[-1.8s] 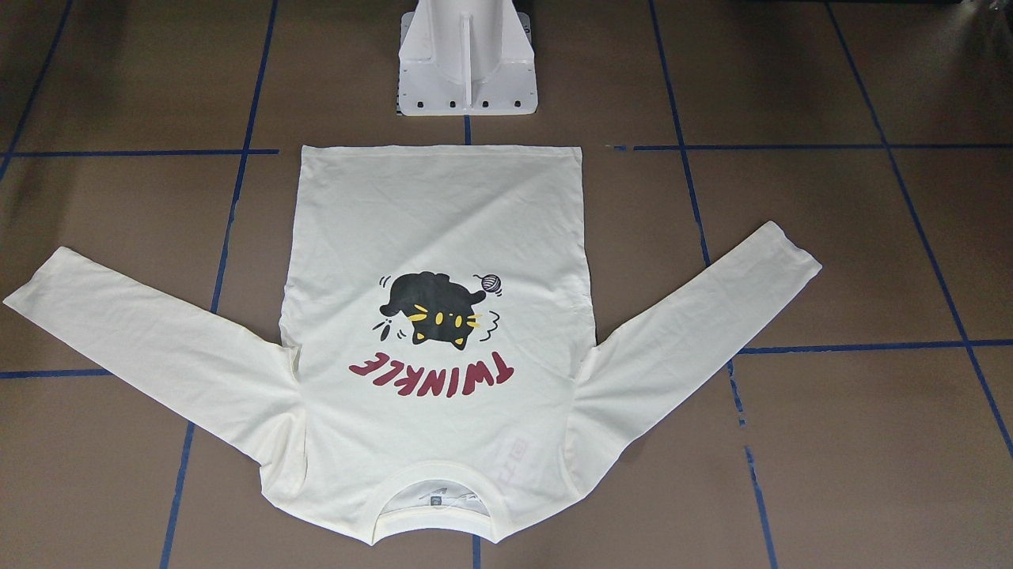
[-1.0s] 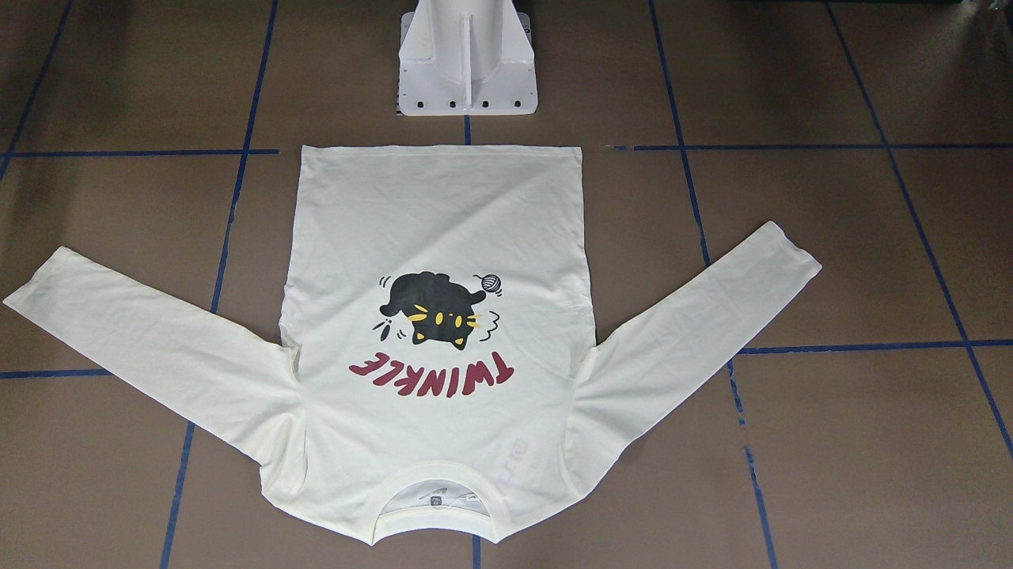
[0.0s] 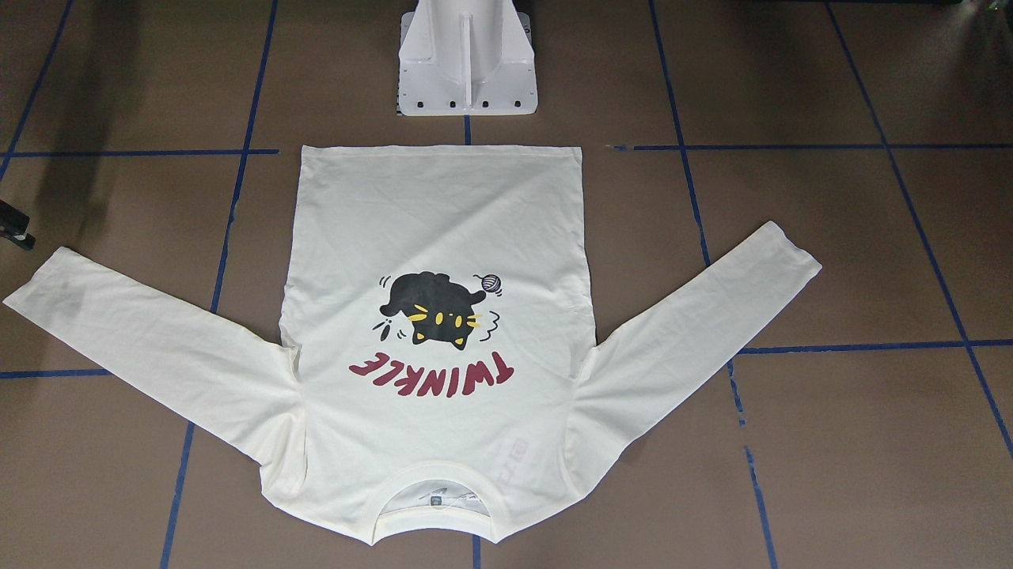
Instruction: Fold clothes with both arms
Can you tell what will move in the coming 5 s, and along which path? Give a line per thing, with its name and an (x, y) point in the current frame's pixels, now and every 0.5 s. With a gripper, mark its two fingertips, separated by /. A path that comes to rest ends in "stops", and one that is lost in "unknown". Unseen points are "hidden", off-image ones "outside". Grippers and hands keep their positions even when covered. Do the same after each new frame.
cream long-sleeve shirt: (434, 345) (434, 345) (434, 345) (434, 345) (435, 345) (442, 347) (458, 348) (468, 346) stops
robot's right gripper: (31, 247)/outside (62, 267)/(4, 271) (70, 270)/(16, 274) (63, 274)/(41, 276) (62, 277)/(60, 277) (113, 320)/(111, 321) (292, 367)/(290, 368) (507, 327)/(505, 328) (564, 293)/(563, 295) (590, 268)/(567, 285) (586, 272)/(530, 301)

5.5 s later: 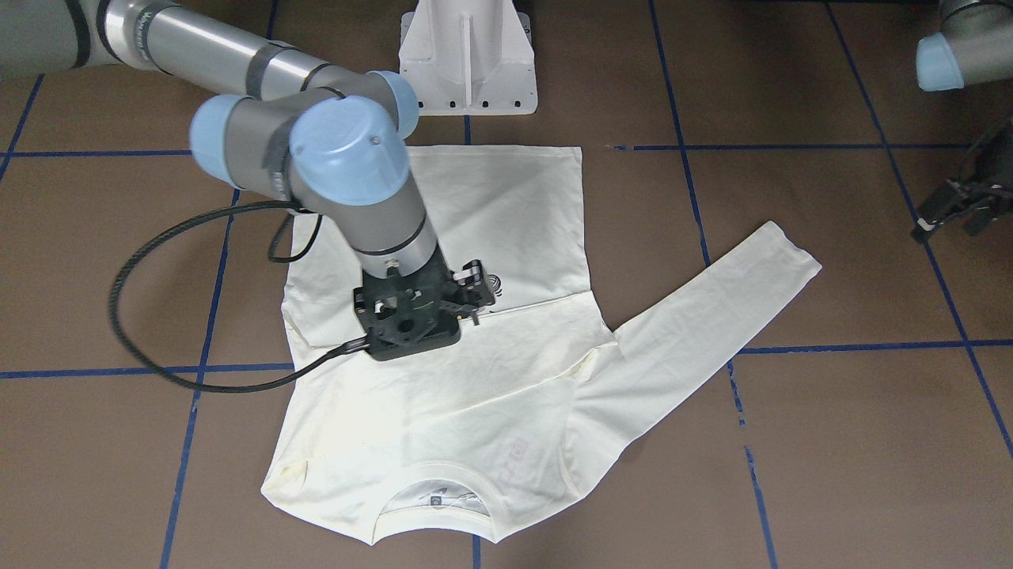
cream long-sleeve shirt: (472, 345) (472, 345) (472, 345) (472, 345) (472, 345) (472, 345) (472, 345) (472, 345) (471, 345) (461, 345) (451, 345)
robot's left gripper: (970, 236)/(920, 242) (823, 218)/(784, 235) (797, 230)/(761, 248) (805, 234)/(770, 251) (804, 238)/(774, 252) (796, 242)/(776, 251) (787, 244)/(775, 250) (778, 243)/(777, 244) (771, 264)/(770, 265) (653, 299)/(652, 299) (475, 279)/(474, 279)
robot's right gripper: (477, 320)/(409, 336) (306, 363)/(232, 383) (240, 373)/(166, 393) (243, 371)/(168, 392) (247, 368)/(172, 390) (247, 368)/(172, 389) (245, 368)/(171, 389) (237, 366)/(163, 387) (150, 341)/(77, 354) (95, 316)/(26, 322) (92, 314)/(23, 320)

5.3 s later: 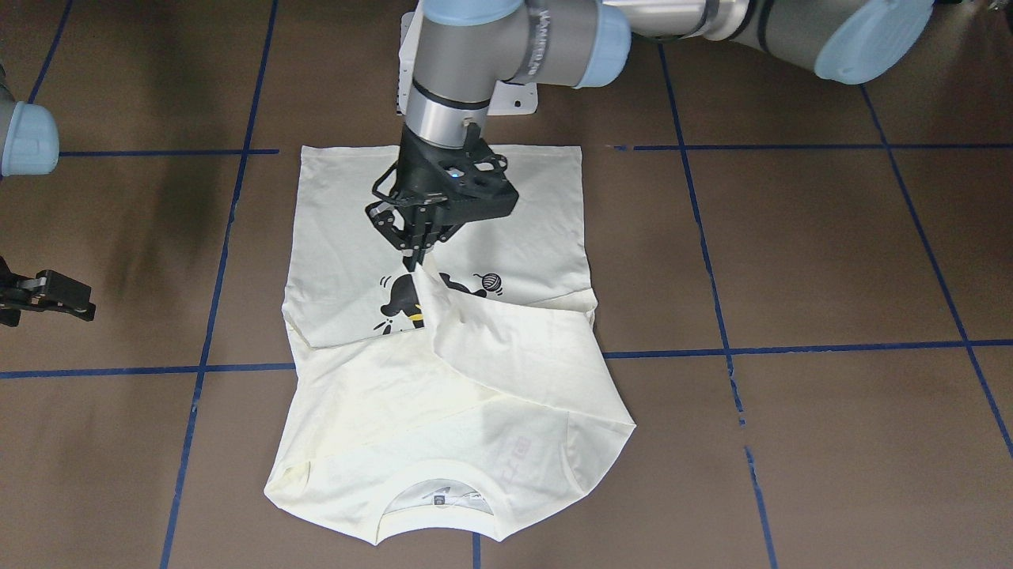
robot's left gripper: (388, 275)/(387, 276) (336, 290)/(334, 290) (320, 279)/(285, 284) (373, 269)/(313, 276) (510, 253)/(451, 252) (629, 213)/(572, 207) (644, 200)/(587, 195) (641, 199)/(583, 194) stops
robot's right gripper: (91, 314)/(22, 320) (91, 313)/(23, 318) (92, 314)/(24, 319) (128, 302)/(62, 307) (244, 271)/(185, 273) (310, 209)/(257, 209) (349, 157)/(301, 156) (342, 157)/(295, 155) (331, 160)/(283, 157) (325, 160)/(293, 158) (316, 154)/(313, 154)

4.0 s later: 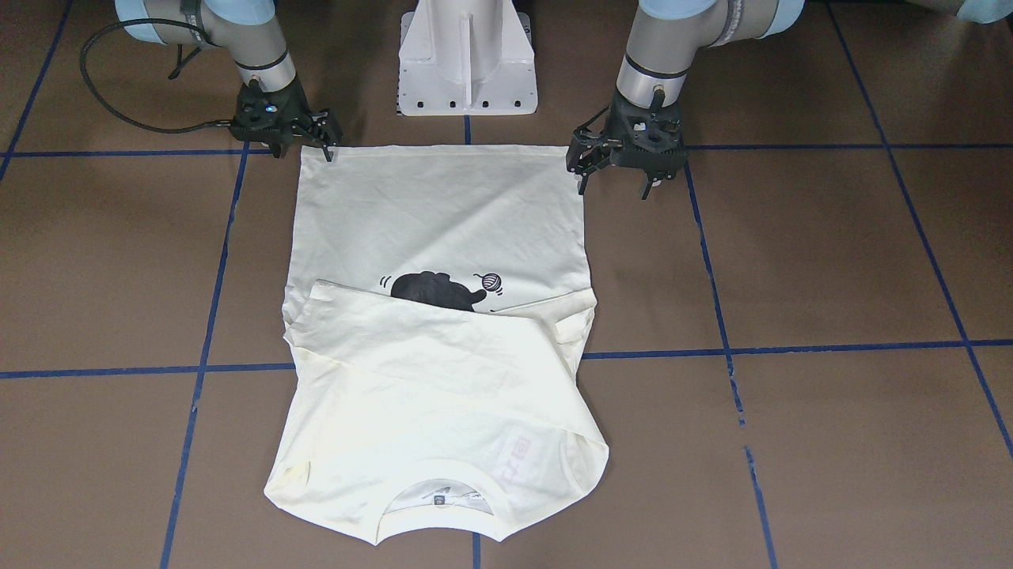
cream long-sleeve shirt: (440, 343) (440, 343) (440, 343) (440, 343) (440, 343) (440, 343) (440, 343) (440, 343) (442, 338) (445, 330) (448, 315)
robot's left gripper: (638, 198)/(581, 194) (638, 199)/(581, 194) (636, 198)/(579, 193) (638, 197)/(582, 195) (617, 161)/(570, 169) (591, 145)/(553, 153) (585, 152)/(553, 159) (582, 156)/(561, 161) (579, 155)/(567, 158) (572, 153)/(572, 153) (566, 106)/(565, 106)
robot's right gripper: (331, 160)/(283, 157) (326, 160)/(292, 158) (316, 154)/(312, 154) (320, 149)/(319, 149) (324, 150)/(323, 150) (324, 153)/(323, 153) (324, 153)/(323, 154) (325, 154)/(323, 154) (324, 154)/(323, 154) (322, 154)/(321, 154) (313, 129)/(312, 129)

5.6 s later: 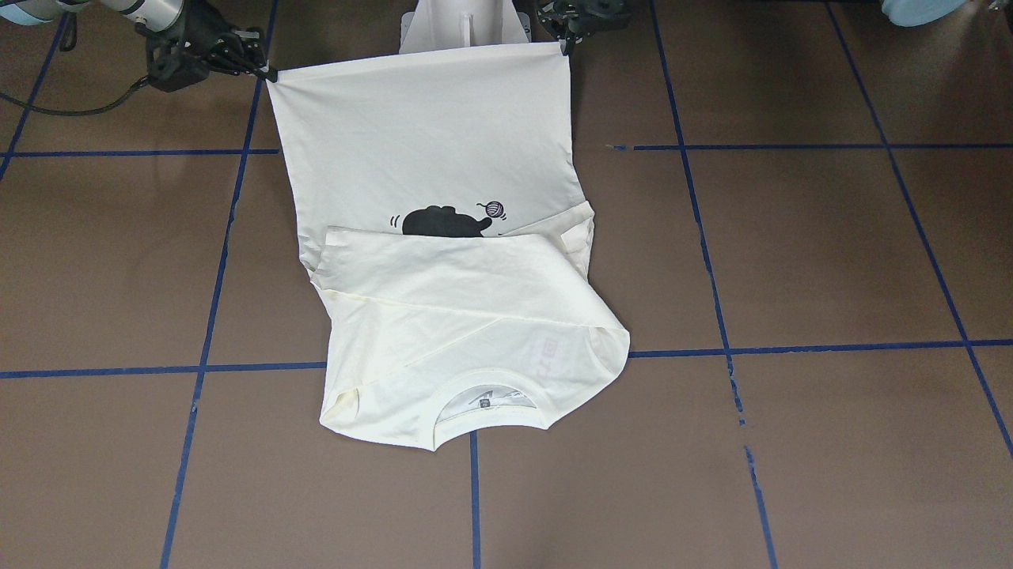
cream long-sleeve shirt: (449, 245) (451, 259) (457, 282) (463, 306) (467, 320) (467, 324) (466, 327) stops
robot's left gripper: (566, 54)/(565, 54) (575, 76)/(574, 76) (592, 107)/(591, 107) (613, 159)/(612, 159) (629, 223)/(628, 223) (654, 285)/(653, 285) (648, 323)/(647, 323) (646, 338)/(645, 339) (643, 345)/(643, 346) (639, 347)/(637, 348) (659, 340)/(624, 350)
robot's right gripper: (278, 80)/(276, 80) (285, 107)/(284, 107) (317, 179)/(316, 179) (336, 280)/(334, 280) (313, 341)/(312, 341) (316, 389)/(315, 389) (324, 420)/(323, 420) (309, 429)/(308, 429) (312, 430)/(310, 430) (324, 424)/(319, 424) (330, 423)/(285, 426)

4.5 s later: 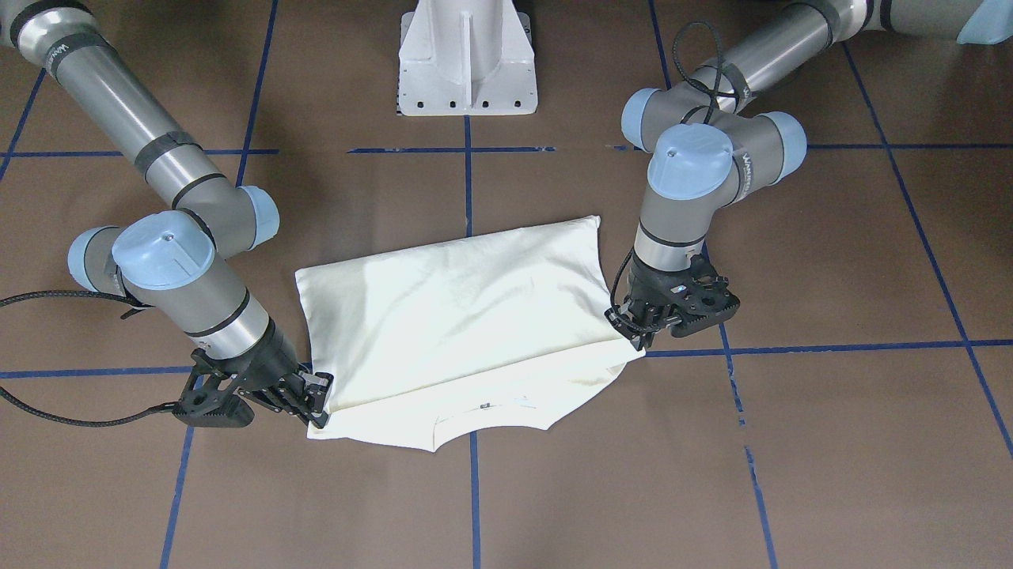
cream long-sleeve shirt: (464, 332) (464, 332) (464, 332) (464, 332) (464, 332) (464, 332) (464, 332) (464, 332) (464, 332) (464, 332) (438, 301)
robot's left gripper: (640, 347)/(637, 348) (659, 340)/(624, 350) (676, 306)/(617, 319) (672, 294)/(612, 306) (669, 292)/(609, 304) (665, 286)/(604, 297) (662, 282)/(601, 292) stops
robot's right gripper: (324, 424)/(319, 424) (330, 423)/(285, 426) (335, 350)/(284, 359) (335, 296)/(286, 308) (341, 276)/(296, 289) (317, 259)/(313, 261) (302, 208)/(302, 209) (337, 232)/(311, 241) (342, 267)/(289, 278) (333, 278)/(288, 285) (317, 281)/(313, 282)

